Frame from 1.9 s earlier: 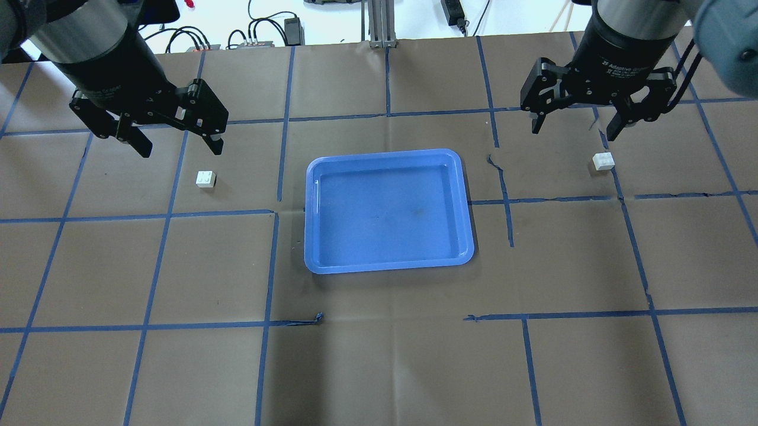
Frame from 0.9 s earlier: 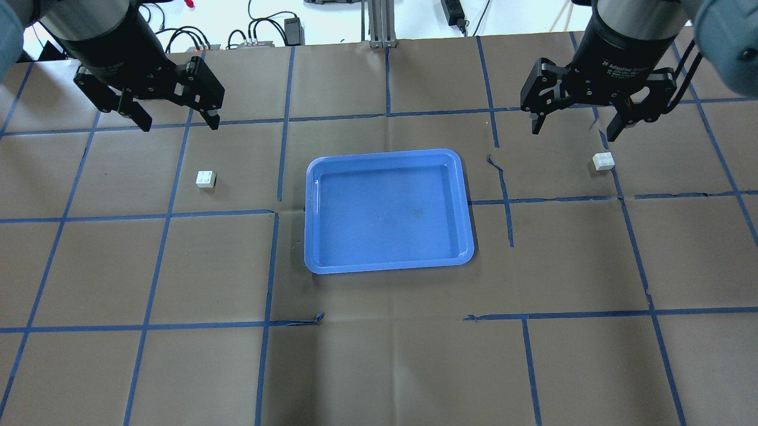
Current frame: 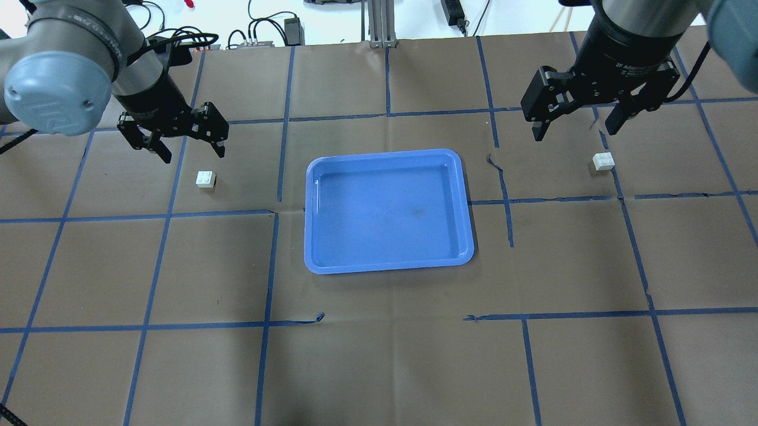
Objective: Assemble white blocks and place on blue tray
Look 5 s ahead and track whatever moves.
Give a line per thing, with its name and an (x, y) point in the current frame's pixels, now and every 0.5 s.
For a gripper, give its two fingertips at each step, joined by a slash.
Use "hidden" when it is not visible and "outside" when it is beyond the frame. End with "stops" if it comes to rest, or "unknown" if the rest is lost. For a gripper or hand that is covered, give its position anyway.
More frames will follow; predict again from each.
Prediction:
white block: (206, 179) (206, 179) (206, 179) (206, 178) (206, 178) hidden (346, 187) (364, 202) (381, 215) stops
robot's left gripper: (171, 163)/(218, 158) (176, 172)/(216, 172) (185, 175)/(222, 176) (194, 180)/(222, 182) (201, 175)/(215, 177) (254, 159)/(264, 167) (336, 177)/(341, 191) (373, 200)/(374, 214) (378, 209)/(380, 223) (377, 197)/(381, 226) (357, 171)/(366, 210)
robot's right gripper: (543, 141)/(605, 125) (589, 146)/(622, 106) (663, 129)/(669, 81) (674, 117)/(659, 71) (654, 143)/(640, 104) (638, 166)/(625, 130) (627, 172)/(614, 137) (621, 178)/(608, 144) (617, 181)/(605, 150) (610, 171)/(605, 157) (610, 164)/(605, 151)

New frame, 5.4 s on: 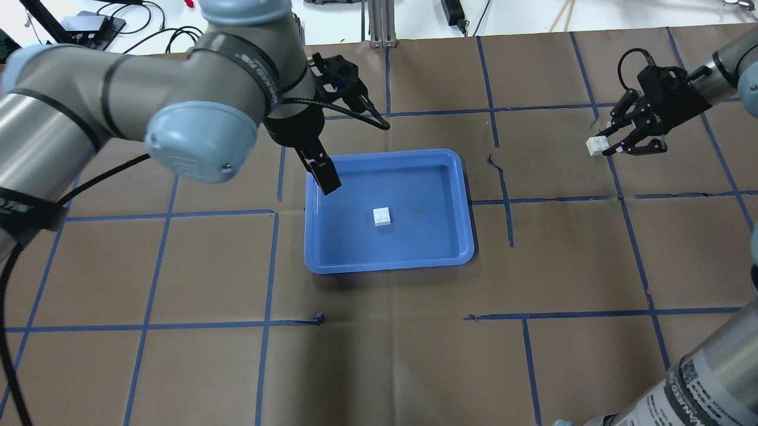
white block: (597, 146) (543, 154) (506, 170) (460, 186) (415, 203) (408, 209) (399, 214) stops
robot's left gripper: (303, 150)/(328, 189) (253, 136)/(305, 158) (205, 129)/(265, 133) (184, 127)/(247, 128) stops
robot's right gripper: (602, 153)/(597, 139) (553, 163)/(547, 148) (499, 183)/(495, 168) (448, 198)/(446, 183) (418, 213)/(417, 198) (408, 220)/(407, 205) (403, 222)/(402, 208) stops

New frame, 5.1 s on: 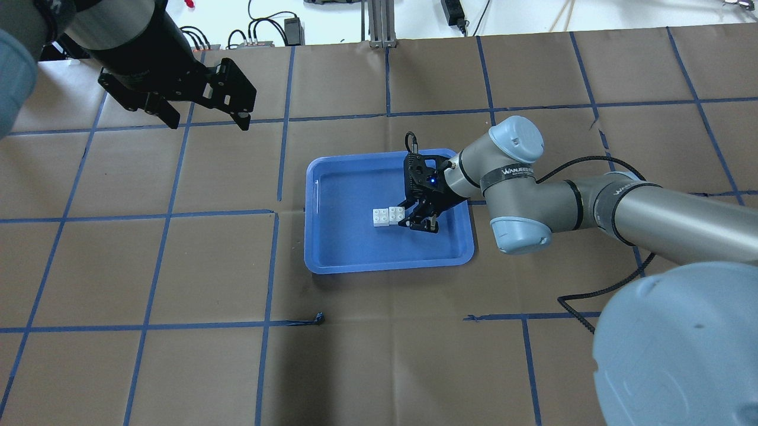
robot's left gripper: (181, 123)/(245, 124) (179, 122)/(244, 123) (179, 122)/(244, 123) (177, 122)/(242, 122) (177, 121)/(241, 121) (176, 121)/(241, 121) (176, 122)/(240, 122) (167, 120)/(231, 118) (161, 116)/(225, 114) stops
robot's right gripper: (402, 223)/(401, 209) (402, 224)/(401, 209) (402, 225)/(401, 209) (402, 226)/(402, 206) (408, 221)/(410, 182) (427, 208)/(437, 170) (472, 195)/(495, 161) (514, 181)/(559, 161) (534, 152)/(597, 148) (531, 143)/(597, 144) (532, 144)/(598, 145)

